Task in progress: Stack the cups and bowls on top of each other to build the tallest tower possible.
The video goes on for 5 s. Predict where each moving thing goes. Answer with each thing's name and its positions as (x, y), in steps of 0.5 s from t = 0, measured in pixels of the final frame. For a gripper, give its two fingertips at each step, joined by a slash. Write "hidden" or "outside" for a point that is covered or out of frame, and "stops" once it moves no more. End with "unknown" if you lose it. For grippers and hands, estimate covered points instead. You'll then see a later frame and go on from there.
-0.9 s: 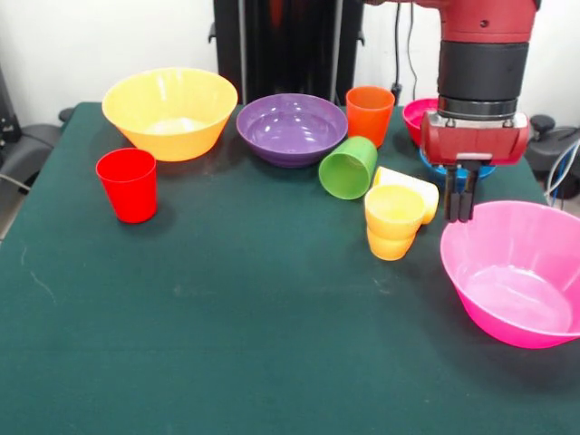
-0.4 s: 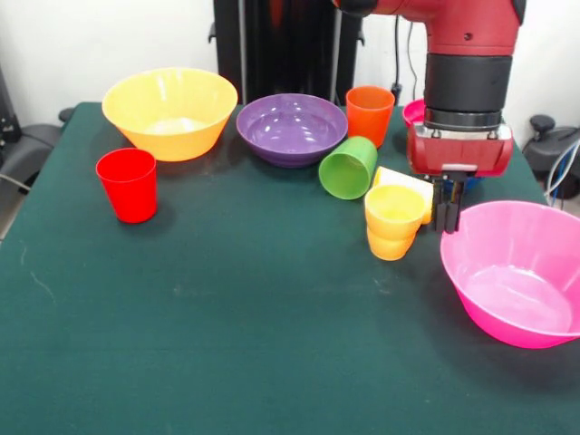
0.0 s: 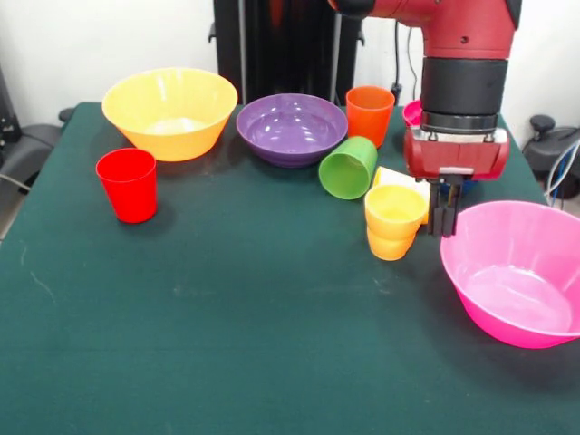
large pink bowl: (527, 273) (527, 273) (527, 273) (527, 273) (527, 270) (527, 303) (545, 322) (536, 307) (516, 270) (490, 252) (416, 257)
gripper: (444, 237)/(444, 237) (442, 244)/(442, 244) (463, 255)/(427, 252) (459, 264)/(424, 260) (463, 283)/(428, 280) (464, 296)/(438, 293) (474, 300)/(472, 300) (475, 293)/(474, 293) (454, 241)/(453, 241) (421, 217)/(420, 217) (325, 220)/(324, 220)

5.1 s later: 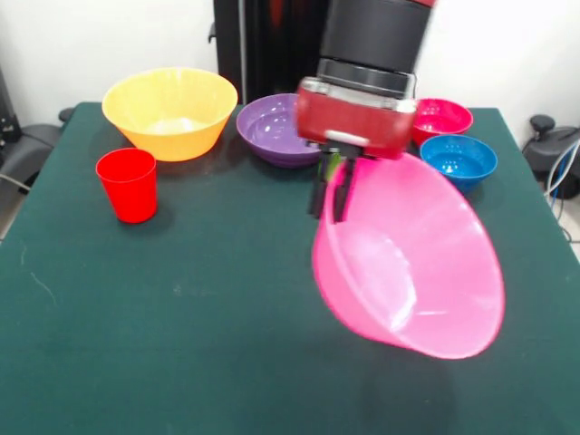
large pink bowl: (408, 257) (354, 245) (357, 241) (332, 226) (286, 206) (271, 200) (276, 204) (253, 184) (214, 154) (169, 126) (141, 119)
gripper: (310, 219)/(309, 219) (279, 216)/(278, 216) (288, 222)/(287, 222) (262, 212)/(262, 212) (216, 201)/(215, 201) (208, 198)/(207, 198) (222, 200)/(221, 200) (202, 176)/(201, 176) (151, 129)/(150, 129) (108, 88)/(107, 87) (97, 70)/(96, 70)

